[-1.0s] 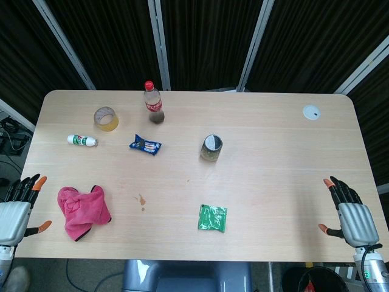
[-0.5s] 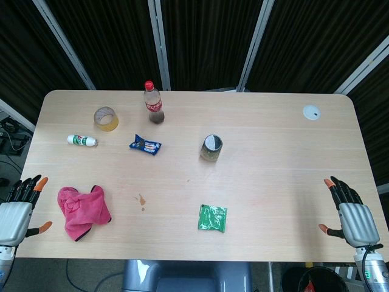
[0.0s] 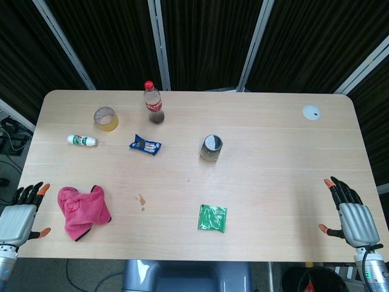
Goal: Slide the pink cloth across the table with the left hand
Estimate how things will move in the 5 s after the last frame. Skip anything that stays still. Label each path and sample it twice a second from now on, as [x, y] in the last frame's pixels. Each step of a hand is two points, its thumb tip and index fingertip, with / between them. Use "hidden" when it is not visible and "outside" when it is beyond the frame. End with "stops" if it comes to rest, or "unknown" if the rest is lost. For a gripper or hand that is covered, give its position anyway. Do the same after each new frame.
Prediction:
pink cloth: [83, 210] [83, 210] [83, 210] [84, 210] [89, 206] [112, 197] [145, 189] [143, 195] [119, 190] [109, 188] [130, 195]
left robot hand: [50, 229]/[49, 184] [67, 228]/[70, 186] [78, 225]/[81, 187] [81, 221]/[84, 192] [87, 213]/[90, 192] [110, 202]/[114, 182] [142, 196]/[146, 177] [140, 206]/[145, 187] [111, 198]/[114, 180] [105, 198]/[109, 179] [136, 208]/[141, 189]

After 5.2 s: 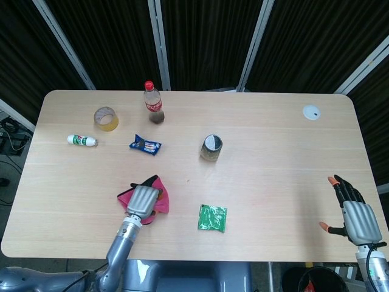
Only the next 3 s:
pink cloth: [145, 200] [154, 192] [135, 171] [118, 169] [114, 176] stops
left robot hand: [154, 213]/[160, 195] [156, 197]/[160, 179] [129, 173]/[130, 155] [109, 173]/[110, 146] [91, 184]/[91, 150] [72, 195]/[70, 158] [49, 221]/[44, 177]

